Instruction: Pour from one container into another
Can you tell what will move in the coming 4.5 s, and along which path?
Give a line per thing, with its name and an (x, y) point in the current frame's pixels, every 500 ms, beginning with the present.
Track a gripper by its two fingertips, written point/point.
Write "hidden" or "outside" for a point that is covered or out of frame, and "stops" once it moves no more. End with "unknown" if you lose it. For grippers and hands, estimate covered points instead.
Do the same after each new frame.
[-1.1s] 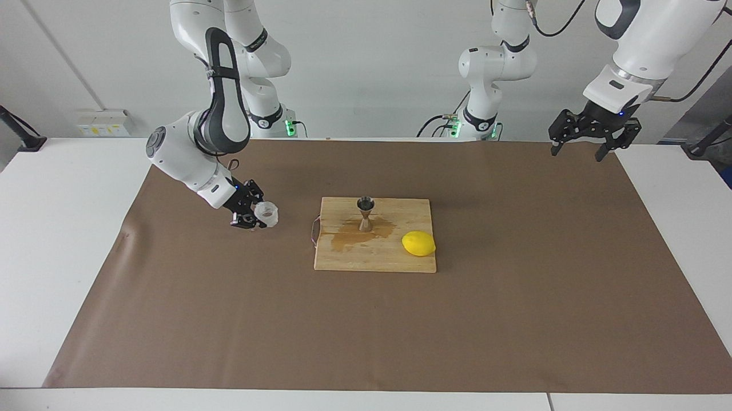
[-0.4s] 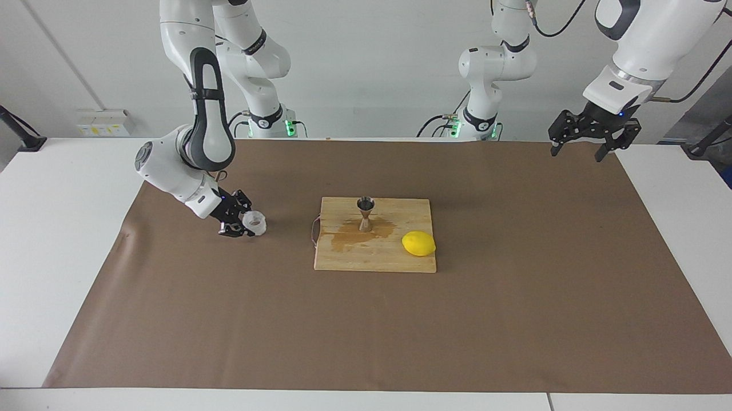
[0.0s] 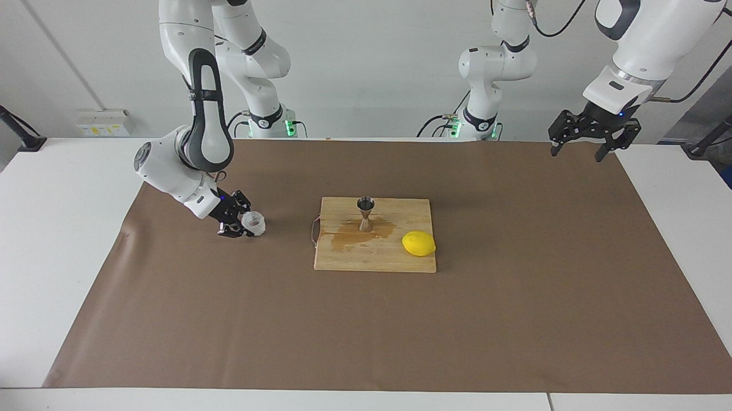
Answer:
robot's right gripper: (252, 236)/(256, 221) (241, 240)/(250, 214) (223, 229)/(235, 203) (203, 223)/(222, 197) (216, 213)/(242, 188) (220, 199)/(257, 185) (203, 161)/(245, 158) (180, 140)/(221, 142) stops

